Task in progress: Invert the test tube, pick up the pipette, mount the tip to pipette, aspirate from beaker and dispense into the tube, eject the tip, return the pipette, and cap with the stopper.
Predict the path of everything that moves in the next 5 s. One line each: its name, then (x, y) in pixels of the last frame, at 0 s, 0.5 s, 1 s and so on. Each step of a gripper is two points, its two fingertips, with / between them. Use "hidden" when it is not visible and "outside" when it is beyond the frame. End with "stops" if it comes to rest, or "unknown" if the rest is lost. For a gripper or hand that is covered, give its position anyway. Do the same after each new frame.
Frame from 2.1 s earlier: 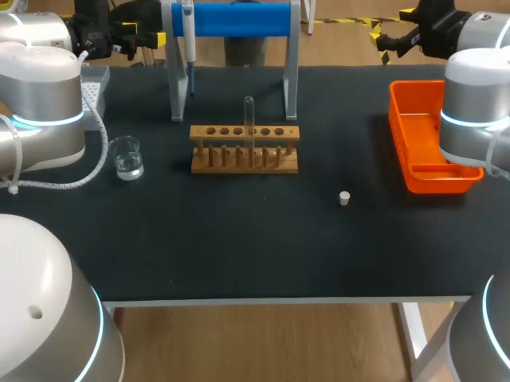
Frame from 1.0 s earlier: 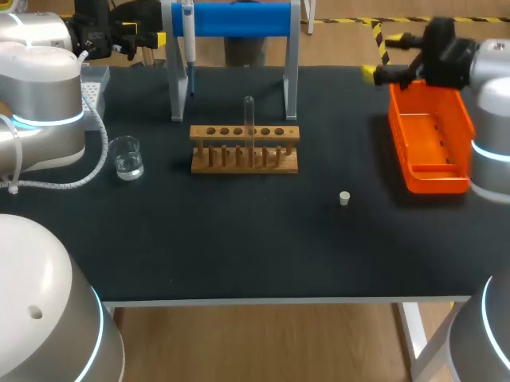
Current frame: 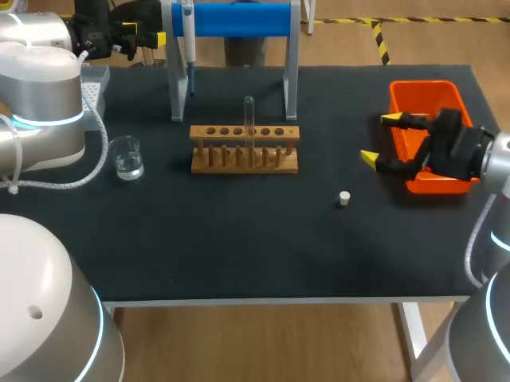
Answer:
robot's left gripper: (137, 27)/(163, 35) (137, 27)/(163, 35) (151, 65)/(178, 76) (165, 111)/(193, 132) (166, 124)/(194, 144) stops
robot's right gripper: (360, 152)/(378, 121) (359, 152)/(377, 121) (359, 152)/(377, 121) (359, 152)/(377, 121) (359, 152)/(377, 121) (359, 152)/(377, 121) (344, 146)/(358, 113) (327, 130)/(333, 97) (299, 118)/(300, 89) (278, 119)/(276, 90) (263, 121)/(260, 93)

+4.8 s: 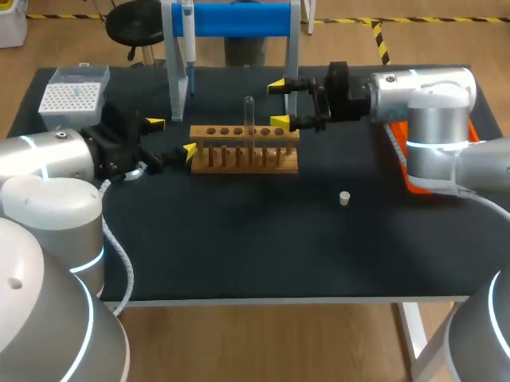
clear glass test tube: (249, 129) (249, 129) (249, 129) (249, 129) (249, 129) (249, 129) (249, 125) (249, 119) (250, 112) (251, 106) (257, 103)
robot's right gripper: (268, 120)/(265, 92) (254, 123)/(250, 96) (247, 126)/(243, 100) (242, 129)/(238, 103) (239, 128)/(236, 108) (237, 120)/(236, 114) (237, 114)/(236, 109) (237, 110)/(236, 104) (237, 101)/(237, 95) (237, 93)/(237, 86) (245, 87)/(245, 81)

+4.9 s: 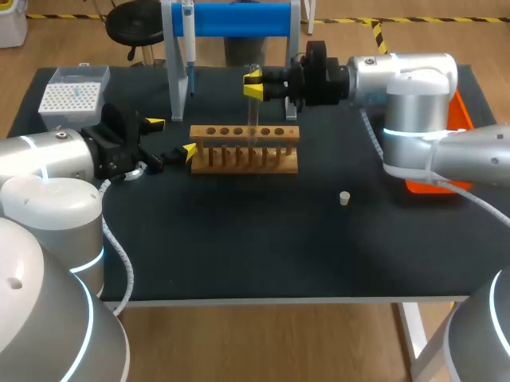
clear glass test tube: (253, 103) (266, 103) (266, 104) (269, 109) (271, 113) (274, 118) stops
robot's left gripper: (165, 124)/(193, 145) (165, 124)/(193, 145) (165, 124)/(193, 145) (165, 124)/(193, 145) (165, 124)/(193, 145) (165, 124)/(193, 145) (165, 124)/(193, 145) (165, 124)/(193, 145) (165, 124)/(193, 145) (165, 124)/(193, 145) (168, 113)/(195, 138)
robot's right gripper: (241, 88)/(241, 82) (253, 87)/(253, 81) (253, 88)/(253, 81) (257, 86)/(257, 82) (262, 82)/(262, 83) (258, 88)/(258, 93) (258, 86)/(258, 93) (256, 91)/(256, 98) stops

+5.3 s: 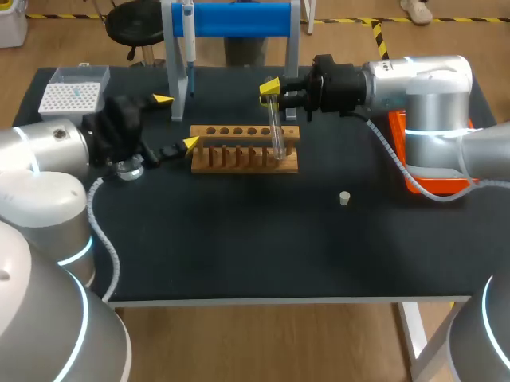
robot's left gripper: (174, 104)/(197, 137) (172, 100)/(186, 143) (177, 99)/(189, 142) (205, 102)/(210, 140) (222, 108)/(225, 142) (250, 116)/(250, 150) (273, 116)/(271, 150) (285, 116)/(281, 149) (289, 119)/(287, 143) (290, 125)/(288, 139) (289, 129)/(289, 136)

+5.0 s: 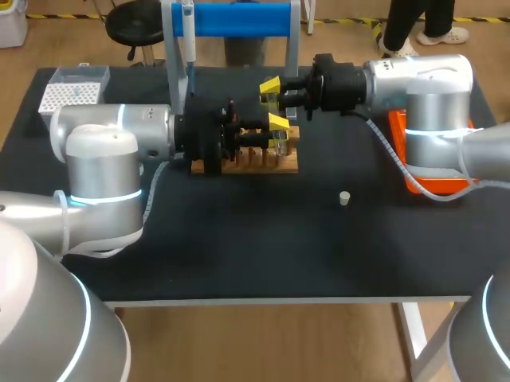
robot's right gripper: (257, 91)/(257, 99) (257, 82)/(257, 108) (258, 78)/(258, 110) (296, 80)/(295, 96) (312, 101)/(317, 98) (307, 128)/(316, 110) (295, 147)/(309, 122) (288, 153)/(304, 127) (283, 157)/(298, 130) (281, 157)/(296, 131) (277, 158)/(292, 131)

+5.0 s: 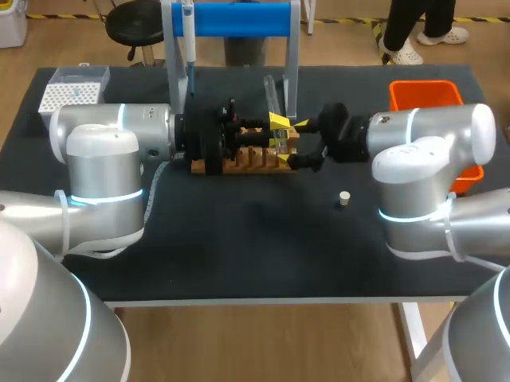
clear glass test tube: (276, 115) (274, 116) (271, 107) (264, 100) (254, 99) (246, 91) (249, 83) stops
robot's left gripper: (290, 128)/(289, 135) (290, 128)/(289, 135) (283, 102)/(283, 112) (284, 92)/(285, 102) (275, 88)/(277, 96) (255, 69)/(257, 75) (258, 61)/(260, 67) stops

